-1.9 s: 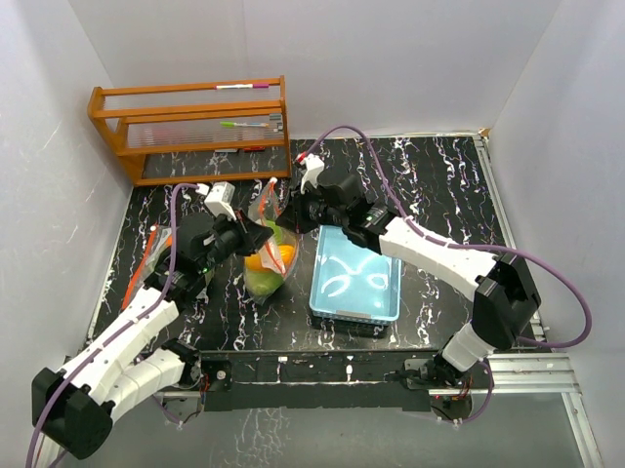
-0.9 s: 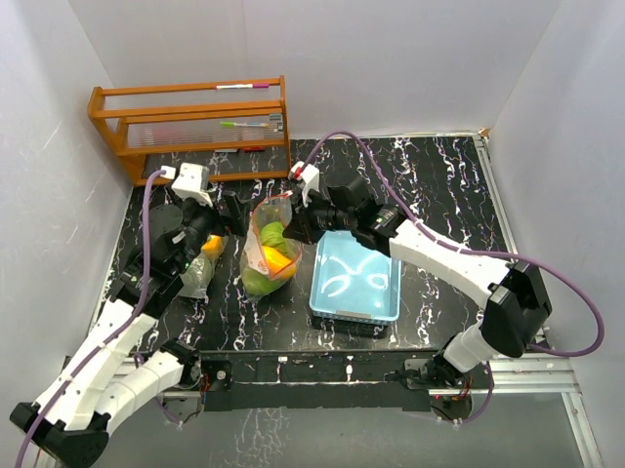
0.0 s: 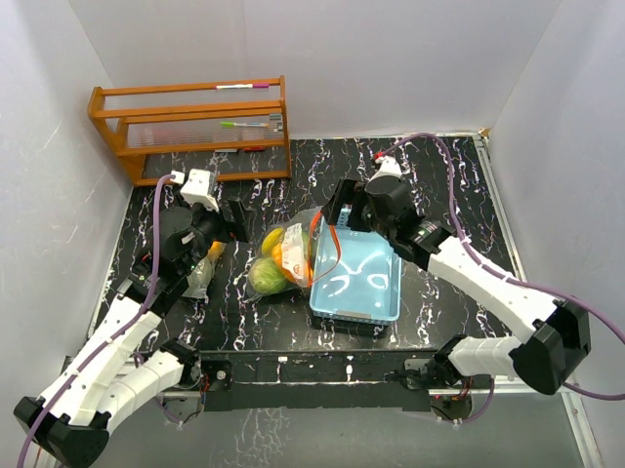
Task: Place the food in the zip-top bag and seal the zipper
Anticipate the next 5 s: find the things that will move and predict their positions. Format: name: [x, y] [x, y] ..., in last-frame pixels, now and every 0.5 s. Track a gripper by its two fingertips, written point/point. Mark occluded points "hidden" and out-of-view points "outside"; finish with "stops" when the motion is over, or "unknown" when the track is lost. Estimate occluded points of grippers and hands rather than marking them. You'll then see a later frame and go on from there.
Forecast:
clear zip-top bag of produce with red zipper: [291, 254] [291, 254] [291, 254] [290, 255] [288, 256] [291, 248] [293, 238] [292, 248] [301, 251] stops
light blue plastic basket: [356, 269] [356, 269] [356, 269] [356, 269] [356, 269] [362, 268] [368, 267] stops
robot's left gripper: [222, 204]/[255, 209] [223, 205]/[256, 211] [224, 206]/[256, 212] [224, 207]/[256, 213] [225, 207]/[257, 213] [221, 196]/[252, 205] [219, 190]/[251, 212] [237, 193]/[262, 228] [266, 200]/[279, 232] [281, 202]/[289, 226] [293, 209]/[294, 217]
robot's right gripper: [323, 209]/[356, 214] [316, 206]/[346, 215] [313, 202]/[341, 212] [309, 210]/[326, 216] [316, 217]/[319, 218] [300, 206]/[302, 205] [287, 198]/[287, 196] [298, 209]/[297, 207] stops

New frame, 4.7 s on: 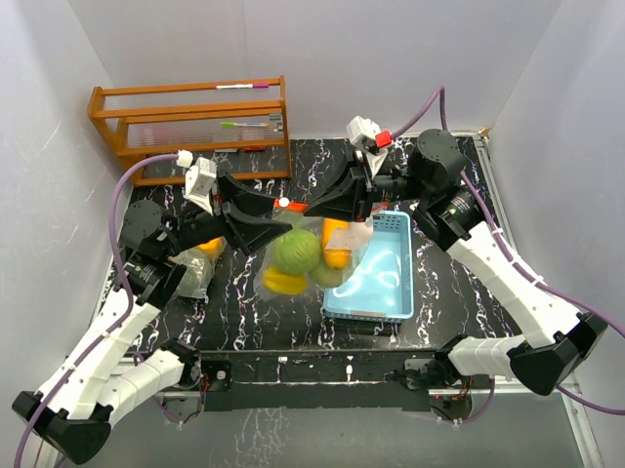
clear zip-top bag of produce with red zipper: [310, 251] [303, 256] [297, 261] [280, 258] [275, 263] [289, 283] [281, 287] stops
robot's left gripper: [286, 202]/[292, 222] [295, 214]/[296, 215] [285, 224]/[286, 226] [267, 222]/[268, 224] [274, 221]/[275, 223] [283, 259]/[284, 260] [280, 256]/[280, 257] stops
robot's right gripper: [302, 210]/[302, 207] [302, 209]/[302, 207] [311, 221]/[316, 201] [321, 240]/[325, 211] [319, 239]/[324, 211] [315, 249]/[316, 218] [294, 254]/[290, 229] [276, 242]/[273, 222] [271, 246]/[270, 230] [271, 244]/[271, 237] [271, 248]/[271, 241]

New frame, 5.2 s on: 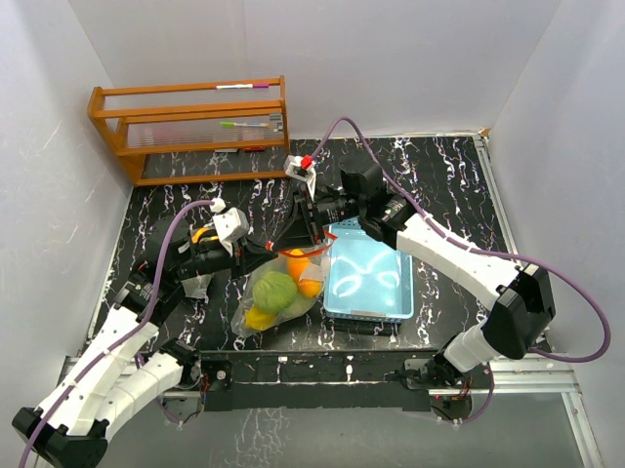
clear zip-top bag of produce with red zipper: [281, 287] [281, 285] [280, 282] [272, 274] [281, 267] [293, 265] [303, 265] [305, 269] [307, 272] [300, 270] [293, 269]
robot's left gripper: [278, 252]/[279, 254] [276, 246]/[277, 247] [275, 243]/[276, 244] [268, 232]/[269, 233] [262, 222]/[263, 223] [229, 190]/[231, 191] [274, 213]/[286, 234] [290, 225]/[298, 247] [303, 239]/[305, 247] [300, 235]/[300, 236] [286, 228]/[287, 229]
robot's right gripper: [271, 247]/[271, 244] [273, 242]/[274, 239] [280, 241]/[281, 239] [287, 237]/[287, 234] [305, 231]/[306, 228] [331, 239]/[332, 236] [329, 248]/[330, 245] [329, 252]/[330, 249] [328, 252]/[329, 249] [327, 243]/[328, 240] [323, 234]/[324, 231]

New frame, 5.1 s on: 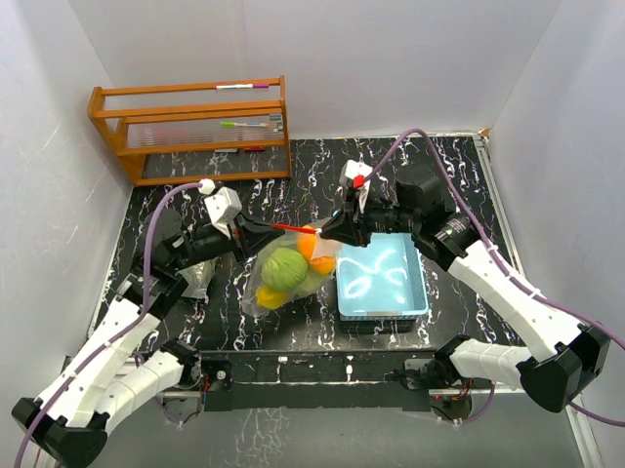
clear zip-top bag of produce with red zipper: [291, 268] [271, 262] [270, 262] [267, 264] [267, 263] [266, 264] [275, 255] [287, 245] [282, 257] [277, 268] [273, 276]
robot's left gripper: [282, 226]/[283, 228] [259, 214]/[260, 216] [260, 214]/[261, 216] [261, 215]/[262, 217] [260, 216]/[261, 218] [258, 218]/[259, 219] [254, 218]/[255, 219] [239, 212]/[240, 213] [247, 221]/[249, 222] [258, 228]/[259, 229] [264, 237]/[265, 238]
robot's right gripper: [322, 232]/[323, 228] [333, 231]/[342, 217] [336, 254]/[347, 227] [327, 248]/[336, 220] [321, 239]/[330, 210] [316, 231]/[323, 209] [324, 218]/[325, 215] [349, 234]/[350, 231] [353, 267]/[360, 253] [319, 236]/[324, 212] [295, 249]/[295, 226]

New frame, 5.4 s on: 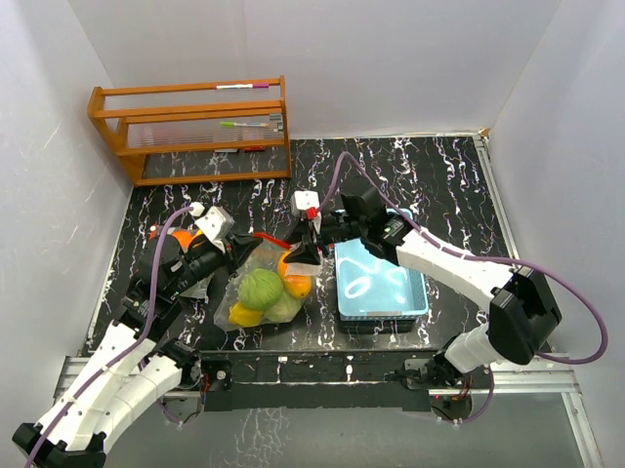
clear zip-top bag of produce with red zipper: [270, 283] [270, 283] [270, 283] [280, 272] [288, 266] [294, 266] [301, 268] [301, 274] stops
robot's left gripper: [261, 236]/[262, 237] [261, 236]/[262, 237] [260, 236]/[261, 237] [255, 237]/[256, 238] [233, 220]/[234, 221] [252, 218]/[272, 239] [271, 227]/[287, 249] [290, 249]/[291, 250] [283, 247]/[284, 248] stops
robot's right gripper: [282, 259]/[281, 243] [283, 253]/[283, 243] [285, 251]/[285, 246] [292, 248]/[292, 244] [315, 250]/[316, 246] [318, 254]/[318, 250] [315, 252]/[315, 247] [315, 254]/[315, 249] [313, 251]/[315, 236] [305, 246]/[304, 230] [306, 244]/[306, 240]

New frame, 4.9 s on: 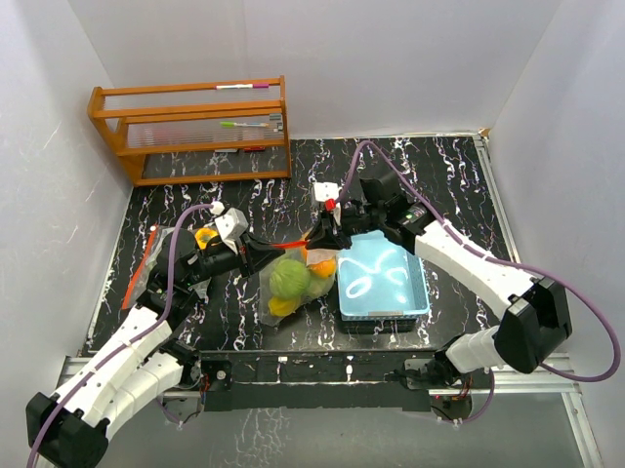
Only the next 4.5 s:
clear zip-top bag of produce with red zipper: [298, 277] [300, 276] [303, 274] [308, 268] [307, 268] [307, 268] [303, 270] [296, 272] stops
robot's left gripper: [284, 248]/[285, 249] [278, 247]/[278, 248] [273, 244]/[274, 245] [285, 243]/[291, 255] [287, 225]/[301, 256] [294, 227]/[302, 249] [304, 240]/[304, 241] [299, 242]/[300, 244] [294, 246]/[295, 247] [296, 250]/[297, 259]
robot's right gripper: [305, 245]/[305, 241] [312, 244]/[312, 240] [316, 244]/[317, 240] [321, 240]/[321, 237] [320, 243]/[320, 239] [319, 244]/[319, 240] [318, 245]/[318, 241] [317, 239]/[318, 235] [319, 238]/[320, 234] [323, 242]/[323, 239]

